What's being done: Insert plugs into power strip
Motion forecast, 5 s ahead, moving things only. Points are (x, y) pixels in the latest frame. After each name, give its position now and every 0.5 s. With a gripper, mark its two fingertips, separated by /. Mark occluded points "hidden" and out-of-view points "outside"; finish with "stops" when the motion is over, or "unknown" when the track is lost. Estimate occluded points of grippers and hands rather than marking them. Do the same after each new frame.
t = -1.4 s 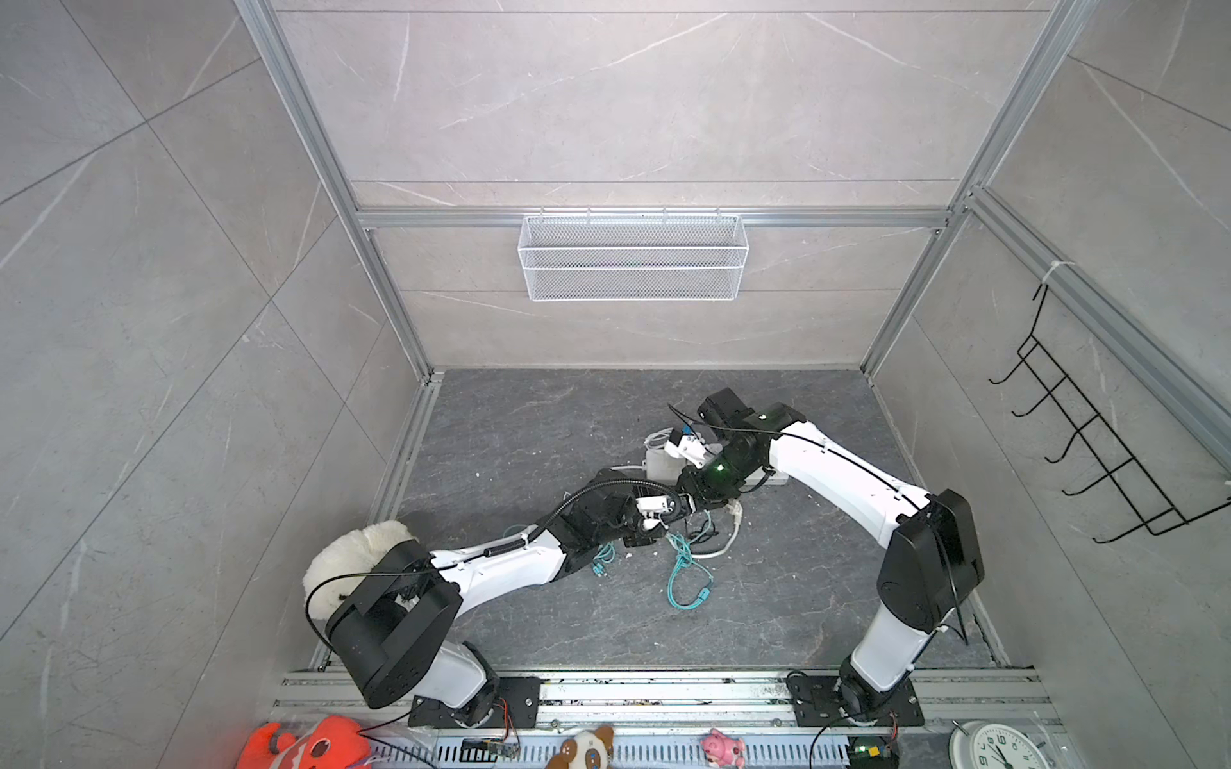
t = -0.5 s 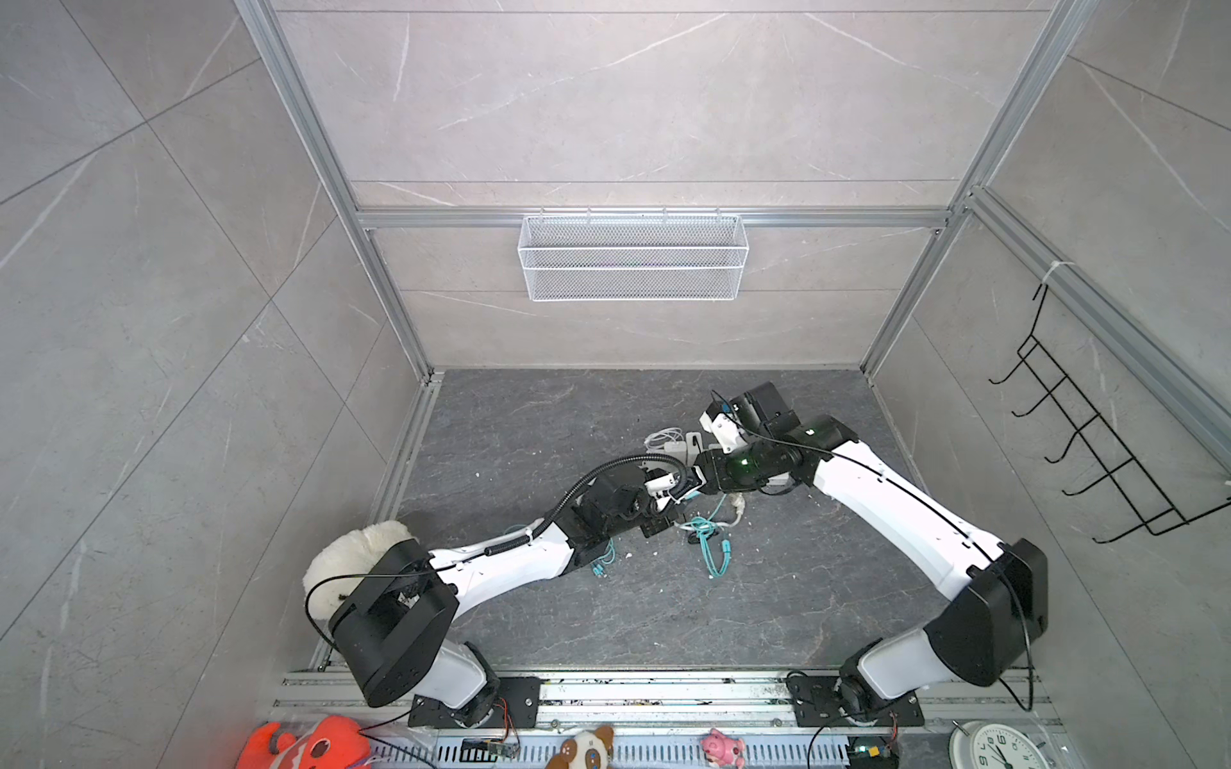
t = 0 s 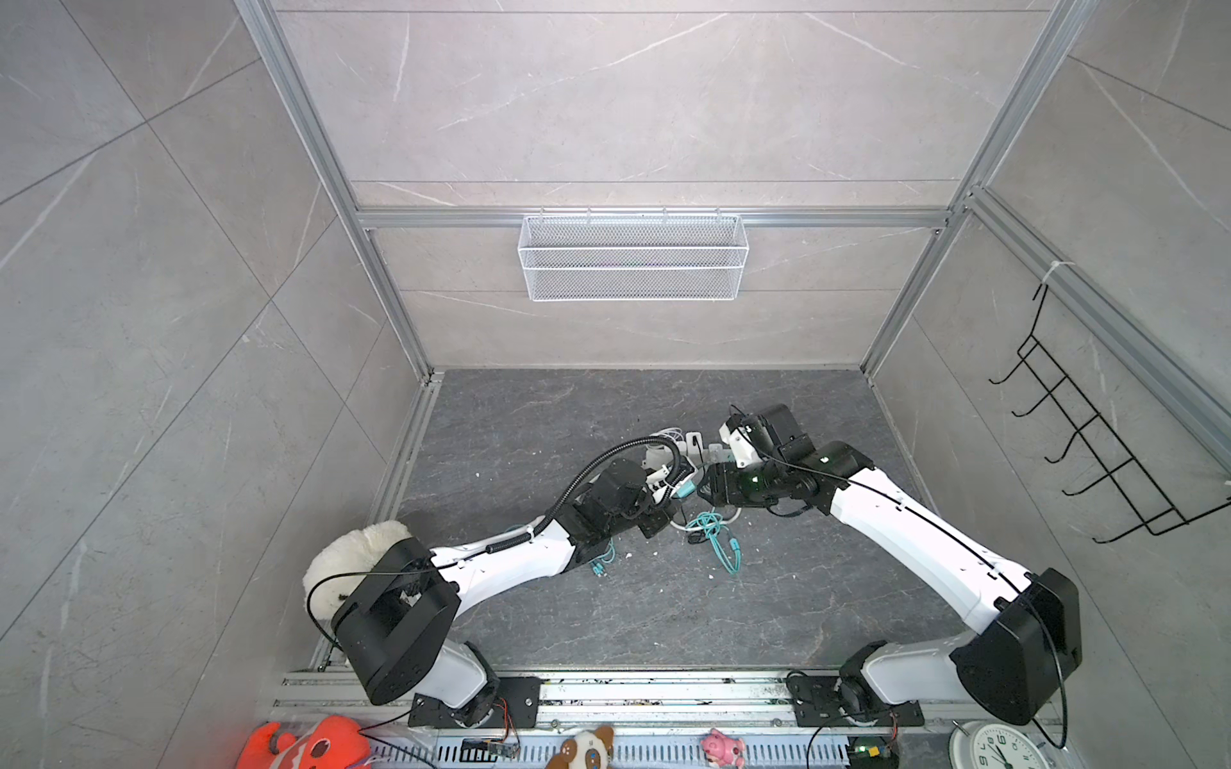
teal plug with loose cable: (685, 488) (686, 488) (686, 487) (691, 489) (719, 496) (736, 503) (762, 501) (767, 490) (758, 473) (748, 456) (759, 454)
robot's left gripper: (669, 480)/(682, 499) (669, 484)/(683, 501) (674, 486)/(688, 504) (673, 483)/(691, 506) (660, 490)/(683, 525) (687, 521)/(702, 555) (698, 521)/(710, 548) (676, 523)/(685, 543) (667, 516)/(680, 540) (653, 496)/(669, 517) (649, 463)/(665, 476)
robot's right gripper: (698, 492)/(726, 493) (682, 497)/(701, 501) (674, 489)/(690, 493) (676, 489)/(684, 490) (717, 500)/(729, 501) (737, 516)/(749, 517) (753, 507)/(766, 510) (788, 472)/(801, 476) (762, 464)/(773, 467) (744, 452)/(755, 453) (739, 434)/(750, 434)

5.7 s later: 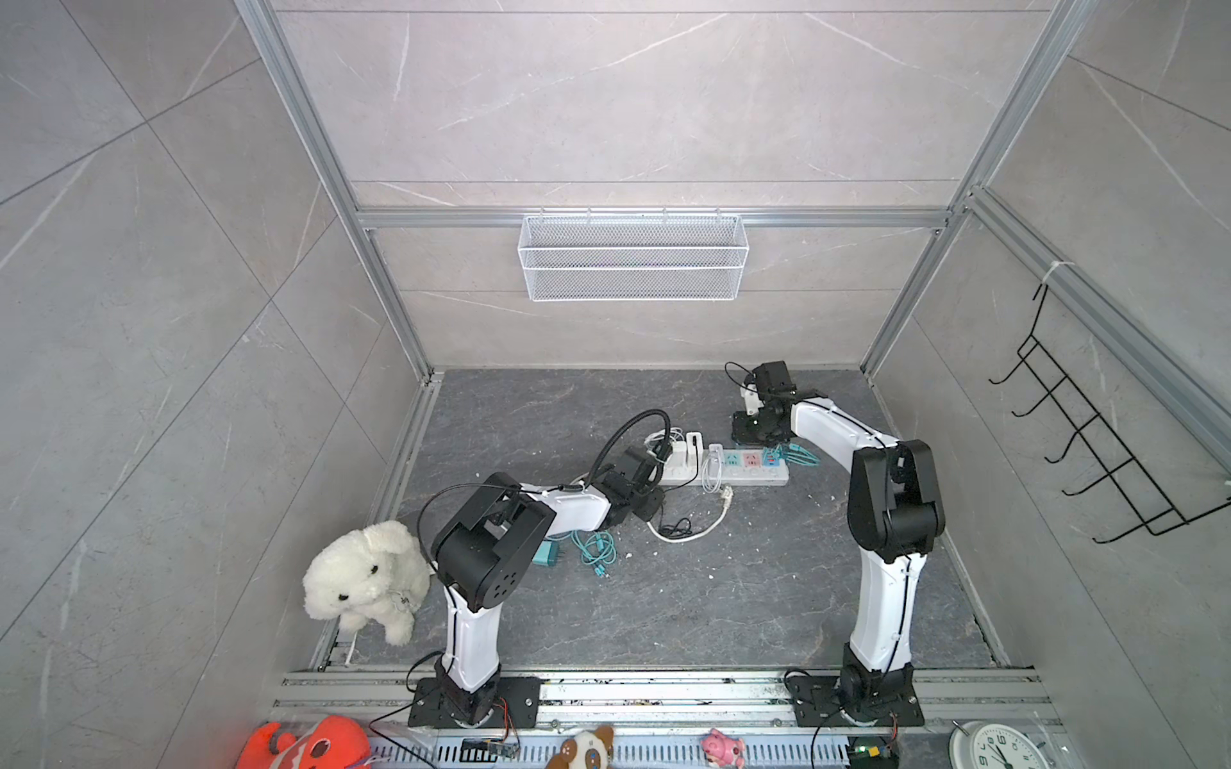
white power strip: (717, 465) (719, 482) (719, 492) stops
teal plug with loose cable: (771, 456) (765, 481) (762, 496) hidden hidden hidden hidden hidden hidden (754, 461) hidden
robot's left gripper: (643, 484)/(656, 493) (638, 468)/(651, 475) (635, 474)/(648, 481) (626, 468)/(640, 475) stops
robot's right gripper: (735, 438)/(745, 438) (752, 484)/(763, 485) (752, 483)/(764, 484) (722, 485)/(732, 483) (721, 483)/(731, 480) (721, 484)/(731, 481) (722, 485)/(732, 482) (723, 487)/(733, 484) (728, 497)/(739, 495) (757, 489)/(770, 490) (741, 513)/(753, 514)

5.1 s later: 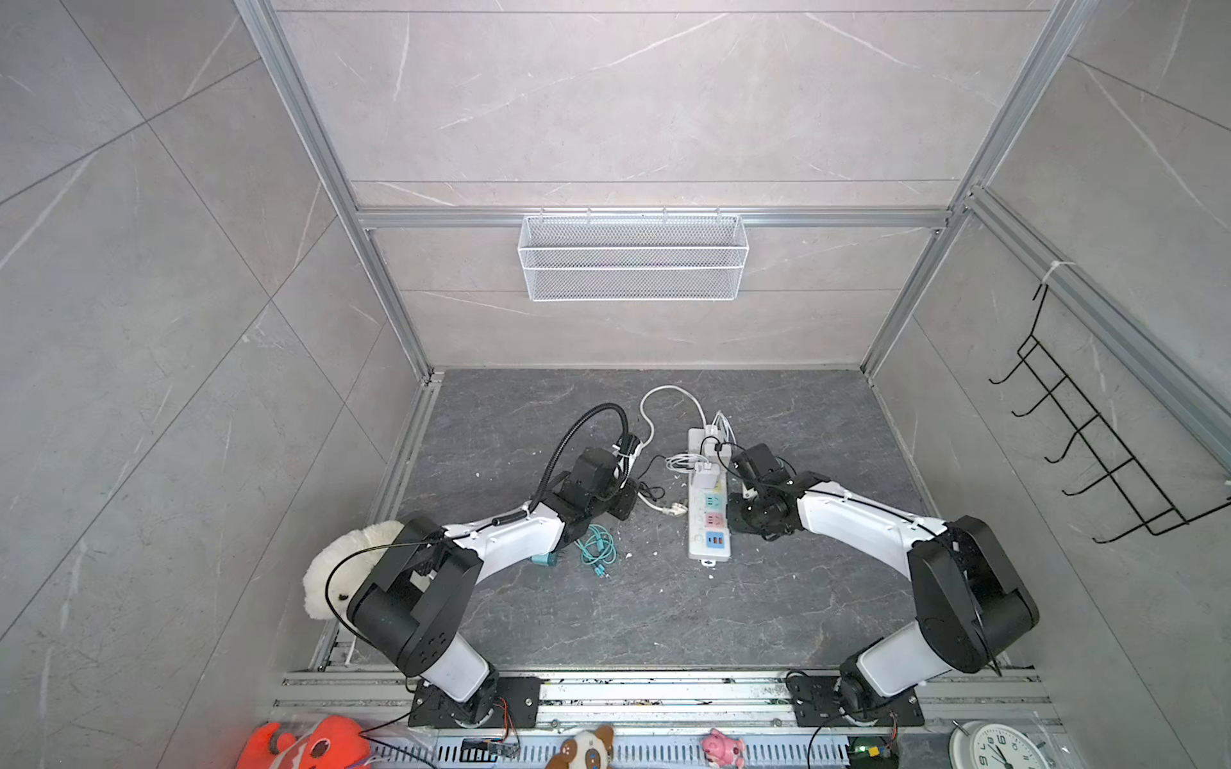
robot's left gripper: (624, 477)/(638, 485) (626, 487)/(639, 494) (632, 493)/(644, 501) (632, 493)/(644, 501) (631, 494)/(644, 501) (630, 496)/(643, 504) (629, 494)/(642, 502) (628, 493)/(641, 501) (622, 492)/(635, 500) (548, 492)/(577, 492) (512, 556)/(557, 536)
robot's right gripper: (732, 520)/(744, 521) (726, 503)/(739, 504) (697, 488)/(709, 488) stops

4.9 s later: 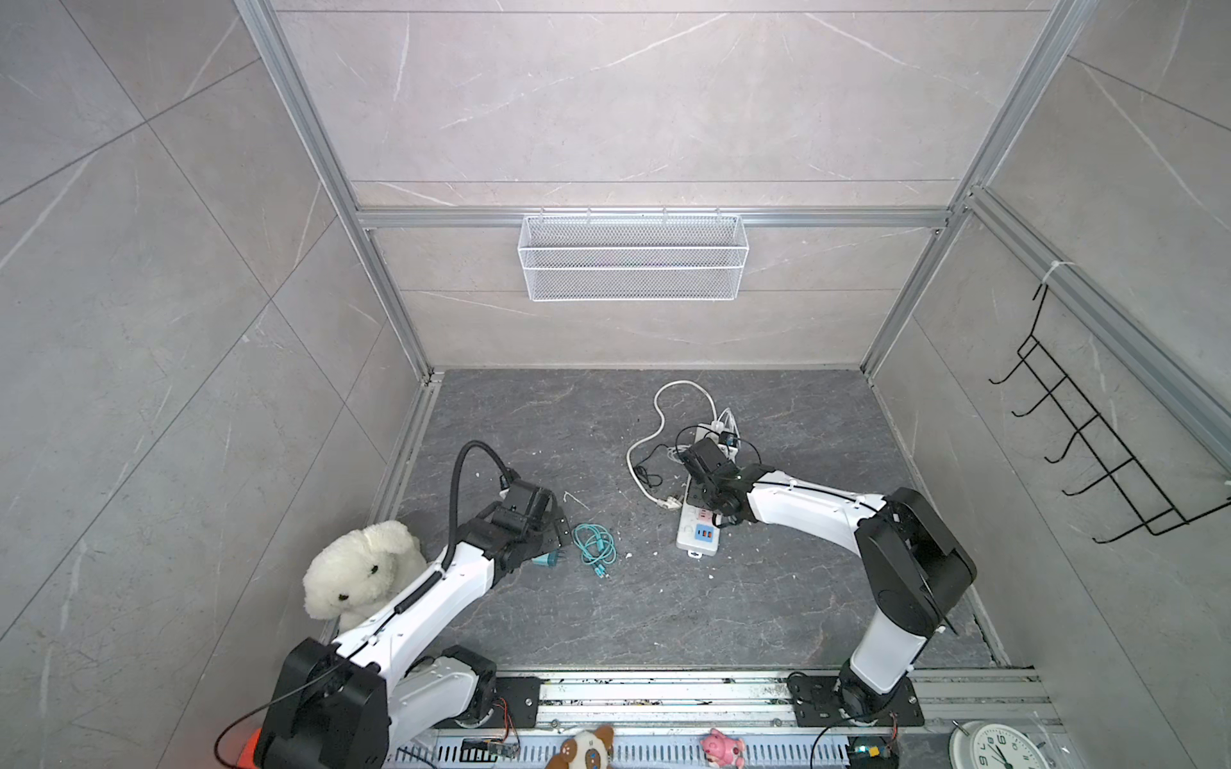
teal plug with coiled cable: (544, 554) hidden hidden hidden hidden hidden hidden hidden hidden (662, 461) (669, 460)
robot's left gripper: (516, 545)/(561, 528) (507, 581)/(549, 553) (516, 579)/(556, 548) (527, 564)/(555, 538) (531, 561)/(547, 545) (535, 577)/(562, 553) (545, 574)/(562, 558) (546, 534)/(566, 523) (586, 482)/(607, 480) (649, 466)/(666, 472) (665, 461)/(682, 471)
robot's right gripper: (703, 490)/(715, 493) (696, 490)/(714, 495) (694, 494)/(716, 499) (699, 509)/(722, 513) (695, 514)/(718, 514) (691, 518)/(715, 518) (693, 517)/(717, 516) (702, 515)/(727, 514) (741, 511)/(768, 511) (733, 508)/(753, 508) (725, 508)/(740, 509)

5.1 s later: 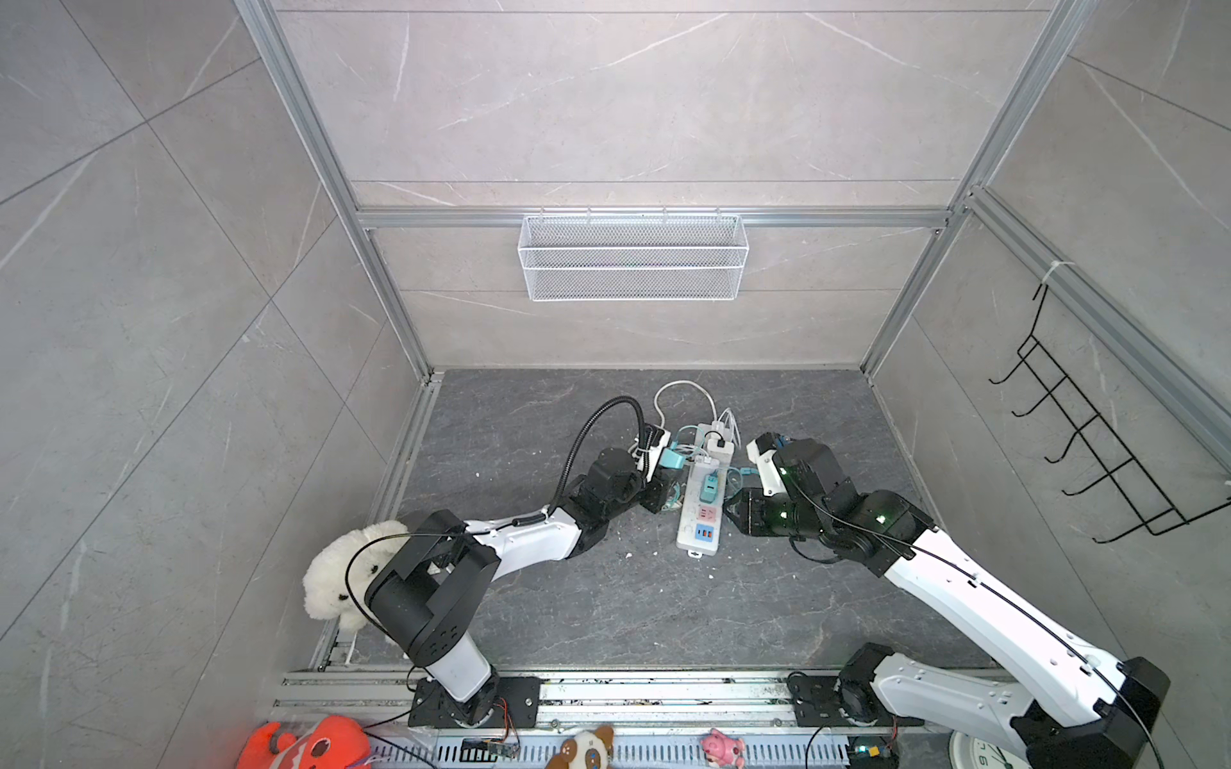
teal plug with coiled cable: (671, 459) (675, 468) (677, 476) (672, 481) (670, 482) (669, 484) (671, 484) (672, 482) (678, 463) (698, 431) (742, 426)
robot's left gripper: (665, 463)/(681, 474) (667, 471)/(683, 485) (671, 477)/(685, 492) (666, 481)/(681, 497) (666, 480)/(680, 496) (666, 481)/(680, 497) (670, 482)/(683, 499) (665, 473)/(687, 498) (645, 457)/(682, 494) (620, 461)/(662, 491) (601, 465)/(647, 487)
robot's right gripper: (723, 508)/(736, 509) (709, 502)/(721, 502) (685, 488)/(700, 487) (675, 477)/(692, 476) (670, 479)/(686, 478) (668, 479)/(685, 478) (665, 479)/(679, 479) (668, 481)/(679, 481) (674, 450)/(685, 450) (694, 419)/(705, 419) (737, 415)/(749, 416)

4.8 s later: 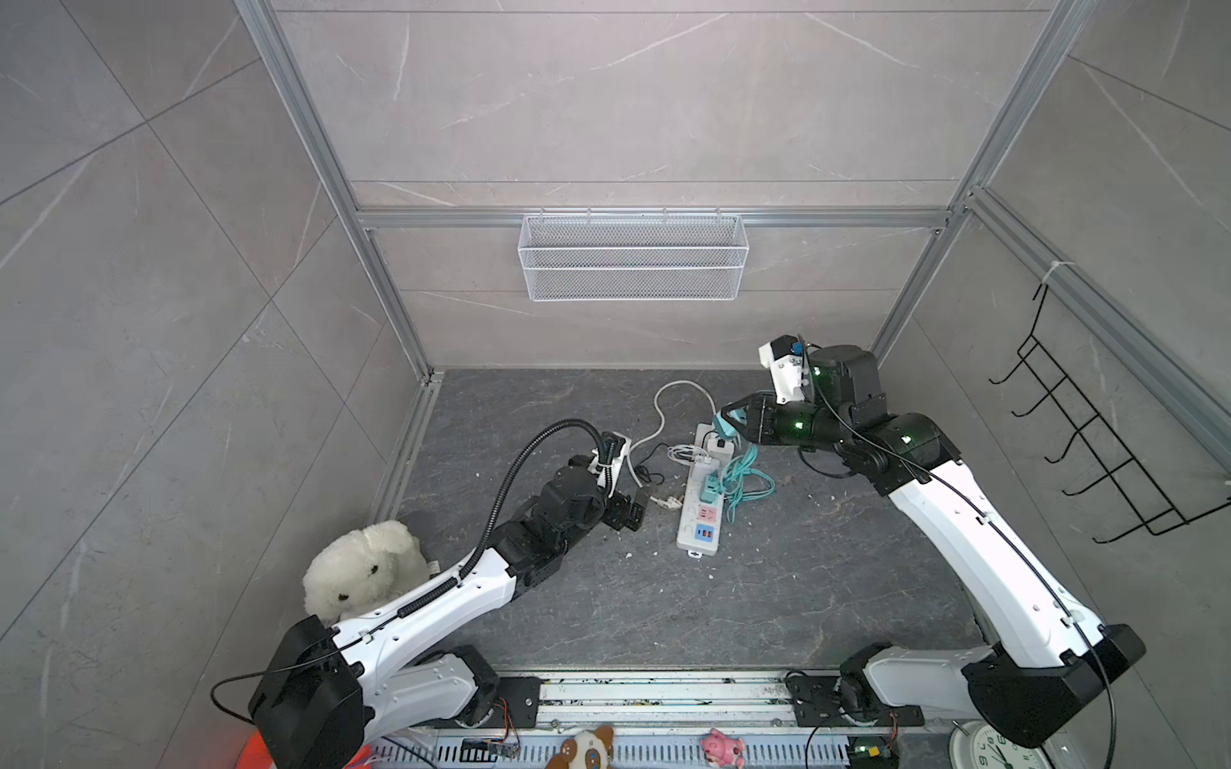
teal plug with coiled cable: (727, 425) (766, 429) (764, 480) (758, 519) (744, 515) hidden hidden hidden hidden hidden hidden
robot's left gripper: (607, 460)/(652, 484) (592, 465)/(640, 483) (587, 469)/(635, 485) (599, 468)/(645, 484) (617, 487)/(657, 503) (644, 520)/(675, 533) (667, 522)/(697, 538) (649, 524)/(681, 542) (654, 497)/(688, 518) (686, 466)/(720, 486) (660, 466)/(695, 484)
robot's right gripper: (724, 413)/(735, 414) (762, 418)/(775, 421) (771, 468)/(784, 471) (756, 513)/(768, 517) (728, 515)/(741, 517) (728, 507)/(741, 510) (727, 505)/(740, 507) (727, 502)/(740, 504) (727, 499)/(740, 500) (726, 496)/(739, 497) (710, 499)/(723, 499)

